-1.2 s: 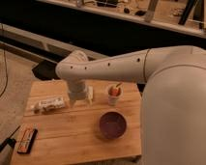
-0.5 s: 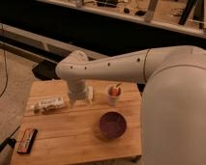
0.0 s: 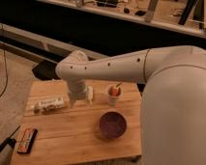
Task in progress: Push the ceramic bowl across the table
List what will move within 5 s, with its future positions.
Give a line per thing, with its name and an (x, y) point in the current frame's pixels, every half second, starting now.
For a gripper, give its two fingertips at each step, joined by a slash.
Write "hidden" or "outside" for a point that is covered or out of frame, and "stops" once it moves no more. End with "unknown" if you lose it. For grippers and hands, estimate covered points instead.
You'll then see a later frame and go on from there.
purple ceramic bowl: (113, 126) (113, 126) (113, 126) (113, 126) (113, 126) (113, 126) (113, 126) (113, 126) (118, 128) (124, 130) (129, 132)
robot's right gripper: (72, 109)/(92, 107) (72, 109)/(92, 107) (72, 109)/(92, 107) (72, 109)/(92, 107) (73, 111)/(93, 109) (74, 112)/(93, 110) (77, 112)/(95, 113) (81, 116)/(98, 117) (88, 119)/(105, 122) (93, 124)/(111, 127) (98, 124)/(115, 129)

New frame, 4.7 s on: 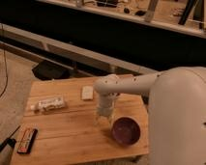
purple ceramic bowl: (126, 131) (131, 134) (138, 137) (144, 141) (149, 144) (155, 147) (160, 154) hidden hidden hidden hidden
robot's right gripper: (95, 125)/(113, 128) (101, 123)/(118, 129) (107, 126)/(124, 133) (112, 128)/(129, 137) (117, 130)/(133, 141) (122, 133)/(139, 145) (127, 137)/(144, 150) (131, 140)/(147, 155) stops

